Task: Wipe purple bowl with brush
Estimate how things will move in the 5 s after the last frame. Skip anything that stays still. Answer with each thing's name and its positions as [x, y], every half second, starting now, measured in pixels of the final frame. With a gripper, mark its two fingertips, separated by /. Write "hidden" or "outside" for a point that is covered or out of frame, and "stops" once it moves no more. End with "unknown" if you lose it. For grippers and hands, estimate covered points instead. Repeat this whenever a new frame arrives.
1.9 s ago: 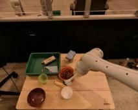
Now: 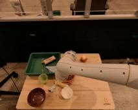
white dish brush: [54, 86] [54, 85] [54, 84] [46, 87] [40, 92] [40, 95] [42, 94] [42, 94] [38, 95] [37, 97] [40, 95]
robot's right gripper: [58, 80]/[58, 79] [58, 80]/[57, 79] [57, 78]/[56, 78] [50, 79]/[49, 78] [42, 84]/[41, 83] [40, 90]/[39, 89] [44, 89]/[43, 88] [46, 85]/[45, 85] [39, 88]/[38, 87] [37, 90]/[36, 89] [41, 88]/[40, 87]

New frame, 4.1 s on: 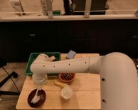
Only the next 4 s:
white dish brush: [37, 96] [37, 97] [41, 94] [39, 94] [38, 94] [41, 96] [40, 95] [39, 95] [36, 99]
robot's right gripper: [38, 88]/[37, 88] [38, 90]/[37, 89] [42, 87]/[41, 86] [41, 85]/[40, 85] [39, 87]/[38, 86] [41, 88]/[40, 88] [43, 86]/[42, 86] [39, 87]/[38, 87] [37, 91]/[36, 91]

